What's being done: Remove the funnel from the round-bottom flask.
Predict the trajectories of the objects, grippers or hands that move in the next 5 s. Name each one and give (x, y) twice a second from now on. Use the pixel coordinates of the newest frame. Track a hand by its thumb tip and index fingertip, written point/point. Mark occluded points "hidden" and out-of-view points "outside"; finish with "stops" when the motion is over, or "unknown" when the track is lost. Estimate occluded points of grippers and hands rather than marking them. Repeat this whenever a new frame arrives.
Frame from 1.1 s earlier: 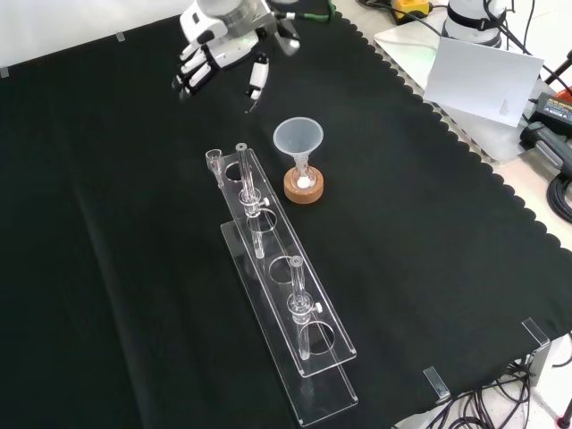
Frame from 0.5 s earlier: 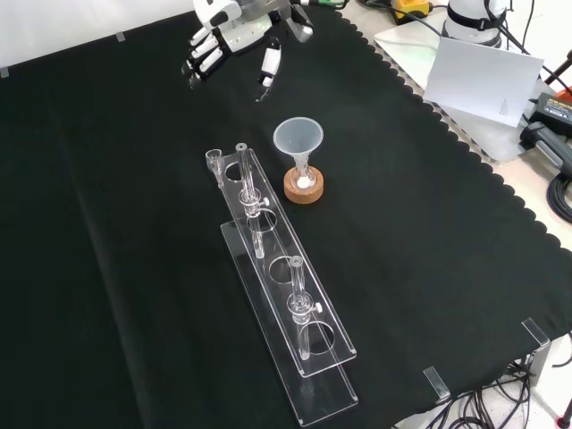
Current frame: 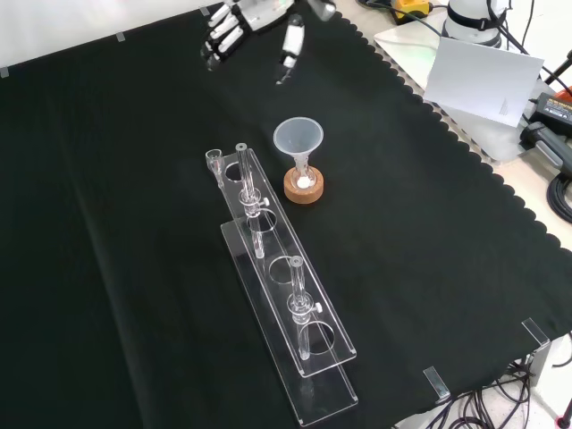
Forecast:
white robot hand: (278, 83)/(211, 70) (320, 88)/(248, 82) (337, 112)/(260, 111) (340, 122)/(264, 125) (343, 132)/(267, 140) (344, 141)/(270, 152) (340, 142)/(269, 154) (336, 143)/(268, 156) (333, 143)/(268, 158) (332, 141)/(270, 155) (331, 139)/(271, 152)

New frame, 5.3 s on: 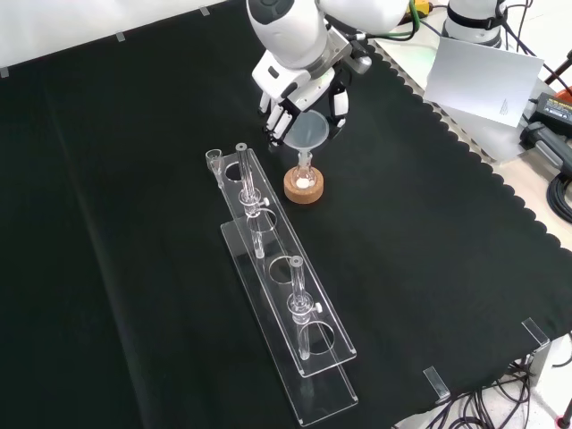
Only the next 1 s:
translucent plastic funnel: (304, 136) (304, 126) (304, 121)
white robot hand: (330, 138)/(273, 150) (329, 130)/(273, 141) (328, 126)/(273, 135)

